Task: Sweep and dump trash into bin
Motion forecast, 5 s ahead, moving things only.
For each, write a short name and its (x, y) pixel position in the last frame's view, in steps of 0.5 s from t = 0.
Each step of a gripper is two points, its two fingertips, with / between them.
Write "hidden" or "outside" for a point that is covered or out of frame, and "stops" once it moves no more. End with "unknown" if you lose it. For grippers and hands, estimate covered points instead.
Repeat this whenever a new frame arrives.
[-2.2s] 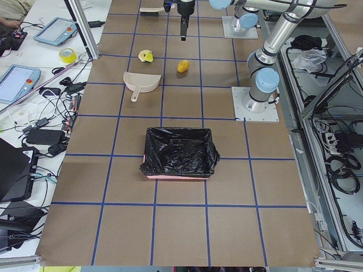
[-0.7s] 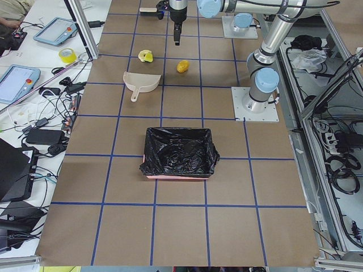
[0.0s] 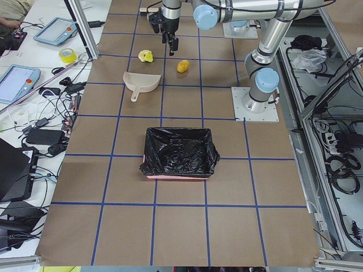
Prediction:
beige hand brush: (154, 11) (154, 11) (154, 11) (154, 11) (154, 10) (153, 8) (154, 14) (155, 22) (156, 31) (156, 40) (157, 43)
robot's left gripper: (171, 56)/(164, 44) (155, 61)/(142, 51) (139, 74)/(125, 67) (134, 90)/(120, 84) (137, 96)/(124, 92) (137, 94)/(124, 90) (139, 95)/(125, 93) (139, 96)/(128, 95) (137, 95)/(132, 95) (137, 94)/(132, 94) (137, 97)/(132, 97)
robot's right gripper: (168, 7)/(168, 0) (169, 13)/(169, 6) (170, 13)/(169, 7) (170, 12)/(170, 8) (170, 11)/(170, 9) (169, 8)/(169, 6) (169, 14)/(169, 11) (174, 25)/(174, 22) (177, 34)/(178, 31) (174, 44)/(175, 41) (173, 46)/(174, 43)

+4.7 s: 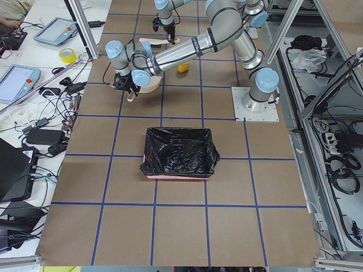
beige hand brush: (157, 43) (157, 43) (157, 43) (157, 43) (157, 44) (157, 46) (155, 53) (154, 60) (155, 61) (155, 60) (152, 56)
yellow sponge: hidden hidden hidden hidden hidden hidden hidden (151, 71) (149, 74) (147, 78) (147, 78)
robot's right gripper: (174, 45)/(174, 42) (173, 46)/(174, 43) (173, 45)/(174, 42) (173, 45)/(174, 42) (174, 47)/(174, 44) (173, 49)/(174, 46) (172, 57)/(173, 55) (171, 63)/(171, 61) (172, 68)/(173, 65) (173, 64)/(173, 61) (169, 58)/(169, 55)

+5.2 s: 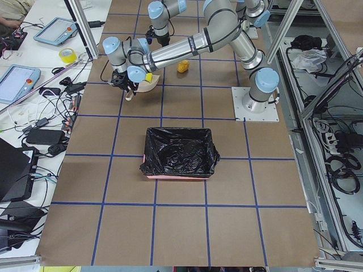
beige dustpan: (141, 83) (141, 83) (141, 83) (141, 83) (144, 81) (146, 80) (149, 78) (156, 82) (162, 85) (168, 87) (171, 88)
beige hand brush: (150, 54) (151, 62) (152, 68) (153, 67) (157, 55) (161, 43) (165, 31) stops
yellow sponge: (147, 78) (148, 79) (148, 80) (146, 81) (148, 80) (150, 78) (152, 77) (158, 81) (165, 84) (171, 86) (175, 87)
robot's left gripper: (135, 95)/(130, 95) (135, 95)/(130, 95) (135, 95)/(130, 95) (135, 95)/(130, 95) (135, 95)/(130, 94) (136, 93)/(131, 93) (141, 91)/(136, 90) (149, 95)/(144, 94) (156, 100)/(151, 99) (162, 98)/(156, 98) (167, 99)/(162, 99)
robot's right gripper: (168, 59)/(168, 56) (167, 65)/(167, 63) (170, 75)/(170, 72) (169, 72)/(170, 69) (168, 50)/(169, 47) (179, 36)/(179, 34) (183, 32)/(183, 29) stops

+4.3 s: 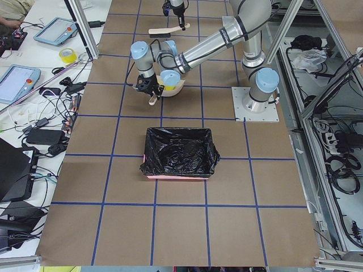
beige dustpan: (166, 87) (170, 88) (173, 88) stops
beige hand brush: (166, 32) (165, 32) (165, 33) (164, 34) (164, 34) (164, 34) (165, 35) (168, 36) (177, 42) (187, 50) (196, 57)
yellow sponge: (169, 86) (173, 87) (177, 87) stops
pale yellow food scrap: (162, 81) (166, 82) (170, 82) stops
robot's left gripper: (159, 99)/(154, 99) (165, 98)/(160, 98) (169, 101)/(164, 101) (172, 102)/(167, 102) stops
robot's right gripper: (184, 32)/(184, 29) (183, 32)/(183, 30) (182, 33)/(182, 31) (182, 34)/(182, 31) (182, 34)/(182, 32) (182, 35)/(182, 32) (181, 35)/(181, 33) (184, 37)/(185, 34) (194, 43)/(194, 41) (206, 53)/(207, 50) (213, 62)/(214, 59)

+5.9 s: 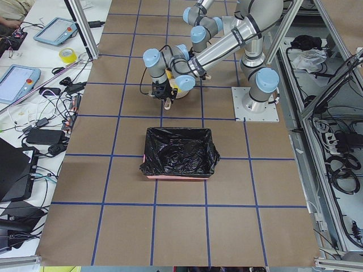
beige hand brush: (187, 74) (186, 75) (186, 75) (188, 69) (185, 63) (173, 63) (161, 63) (164, 68) (167, 73) (167, 73) (164, 60)
robot's right gripper: (204, 80)/(205, 77) (201, 84)/(202, 81) (201, 84)/(202, 81) (205, 76)/(206, 73) (203, 66)/(203, 63) (186, 58)/(186, 55) (182, 66)/(182, 63) (187, 74)/(187, 70) (191, 79)/(191, 76) (190, 80)/(190, 77) (185, 65)/(186, 62)

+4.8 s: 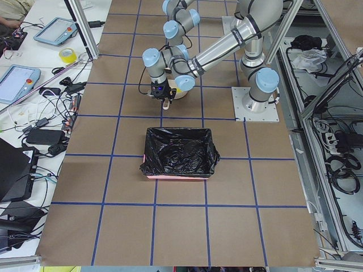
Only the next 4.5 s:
beige dustpan: (174, 91) (172, 87) (168, 82) (164, 78) (159, 76) (155, 74) (162, 94) (170, 113) (174, 133) (174, 153)
beige hand brush: (164, 69) (162, 44) (162, 23) (160, 16) (158, 14) (156, 11) stops
yellow sponge: (178, 89) (177, 86) (173, 81) (168, 77) (162, 74) (158, 72) (167, 91) (176, 111) (181, 132) (181, 154)
pale yellow food scrap: (172, 84) (171, 81) (168, 76) (162, 74) (156, 72) (151, 71) (158, 91) (166, 110) (168, 129) (167, 147)
robot's left gripper: (171, 103)/(165, 103) (169, 101)/(164, 101) (166, 97)/(160, 97) (159, 94)/(153, 94) (151, 87)/(145, 88) (150, 91)/(143, 91) (157, 109)/(150, 108) (164, 131)/(157, 129) (167, 151)/(160, 149) (168, 172)/(161, 170)
robot's right gripper: (188, 72)/(188, 69) (182, 48)/(183, 45) (180, 24)/(180, 21) (174, 12)/(174, 9) (171, 10)/(171, 8) (172, 12)/(172, 9) (173, 12)/(173, 10) (173, 12)/(172, 9) (168, 9)/(168, 2) (167, 3)/outside

